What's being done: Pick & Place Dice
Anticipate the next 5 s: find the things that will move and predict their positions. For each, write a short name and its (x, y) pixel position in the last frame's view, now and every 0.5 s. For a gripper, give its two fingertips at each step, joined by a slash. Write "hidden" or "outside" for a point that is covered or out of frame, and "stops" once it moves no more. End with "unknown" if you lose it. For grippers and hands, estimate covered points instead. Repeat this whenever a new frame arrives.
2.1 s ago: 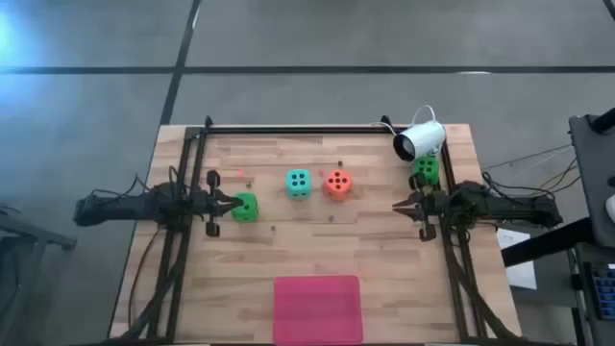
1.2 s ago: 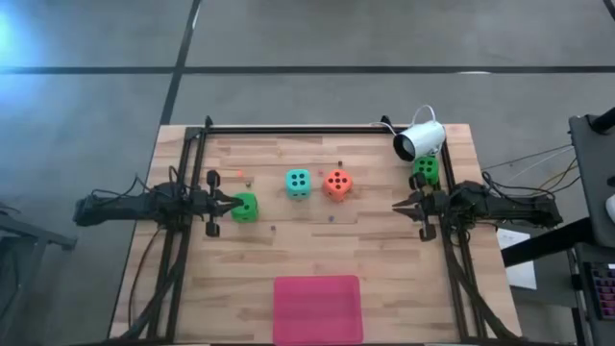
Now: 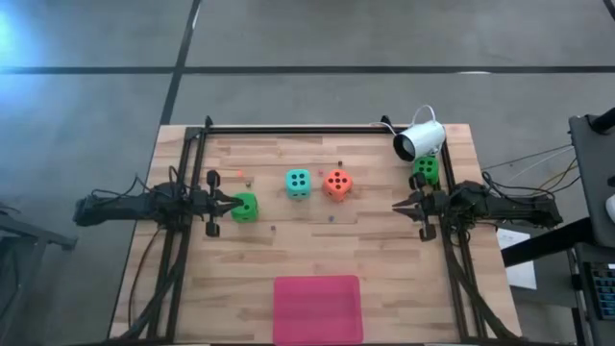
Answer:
robot's right gripper: (392, 209)/(392, 207) (394, 207)/(394, 205) (410, 194)/(409, 192) (386, 180)/(386, 180) (377, 182)/(377, 182) (375, 186)/(375, 186) (370, 188)/(371, 186) (368, 192)/(372, 184) (392, 186)/(399, 180) (404, 180)/(409, 177) (429, 168)/(430, 168)

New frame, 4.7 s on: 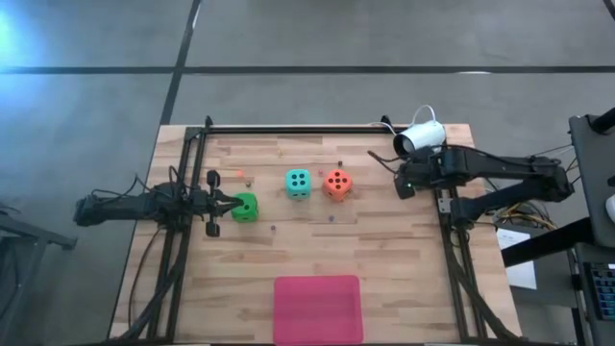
large green die: hidden hidden (426, 171) (424, 176) (421, 182) (418, 187) (418, 194) (406, 195) (394, 197) (389, 201) (388, 202)
robot's right gripper: (419, 177)/(422, 176) (436, 164)/(436, 164) (435, 163)/(435, 163) (430, 171)/(430, 171) (419, 182)/(419, 182) (415, 174)/(415, 174) (429, 178)/(429, 178) (427, 184)/(427, 184) (403, 188)/(403, 188) (389, 194)/(389, 194) (387, 204)/(387, 204)

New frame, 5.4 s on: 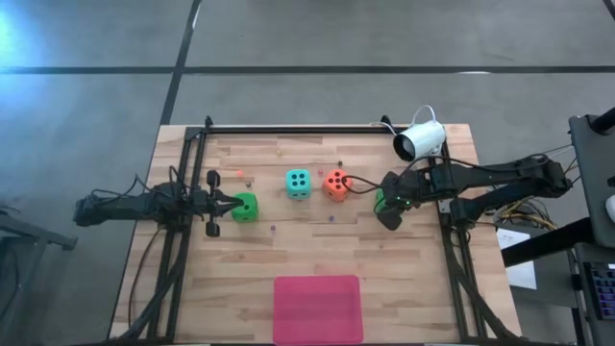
robot's right gripper: (386, 205)/(386, 205) (383, 205)/(384, 203) (382, 210)/(387, 198) (385, 216)/(389, 193) (387, 210)/(391, 187) (389, 207)/(391, 184) (388, 210)/(390, 188) (388, 208)/(389, 186) (389, 207)/(390, 185) (388, 210)/(389, 188) (389, 212)/(390, 192)

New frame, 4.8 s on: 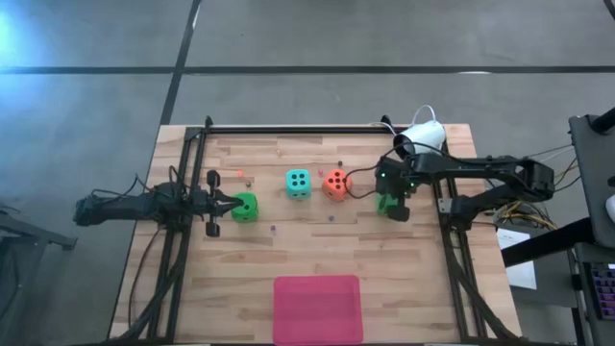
large green die: (388, 201) (389, 201) (381, 210) (371, 229) hidden hidden hidden hidden hidden hidden hidden
robot's right gripper: (389, 212)/(390, 191) (389, 211)/(390, 192) (383, 215)/(383, 195) (374, 232)/(373, 210) (359, 265)/(358, 240) (344, 294)/(345, 267) (337, 309)/(337, 282) (337, 307)/(337, 281) stops

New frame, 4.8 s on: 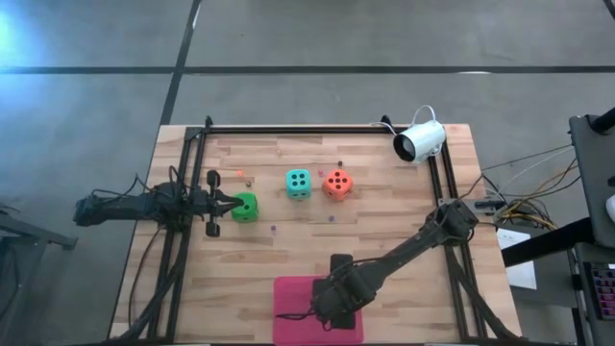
robot's left gripper: (243, 202)/(243, 203) (243, 202)/(243, 203) (243, 202)/(243, 203) (243, 202)/(243, 203) (244, 202)/(244, 204) (244, 201)/(244, 203) (244, 201)/(244, 203) (233, 195)/(233, 197) (242, 194)/(242, 196) (251, 191)/(250, 193) (248, 191)/(248, 192)
robot's right gripper: (336, 305)/(335, 277) (336, 303)/(336, 278) (335, 303)/(335, 275) (336, 295)/(336, 265) (325, 250)/(334, 223) (327, 216)/(337, 190) (334, 215)/(339, 187) (338, 212)/(342, 183) (345, 211)/(349, 182) (353, 222)/(353, 192) (351, 222)/(350, 193)

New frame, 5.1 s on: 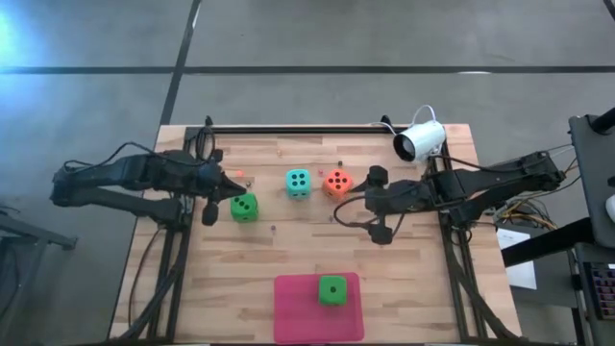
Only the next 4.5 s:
robot's left gripper: (246, 191)/(246, 192) (246, 197)/(246, 199) (246, 200)/(246, 202) (246, 200)/(246, 202) (246, 198)/(246, 200) (246, 199)/(246, 201) (245, 189)/(247, 211) (246, 190)/(247, 216) (244, 190)/(244, 215) (246, 190)/(241, 216)

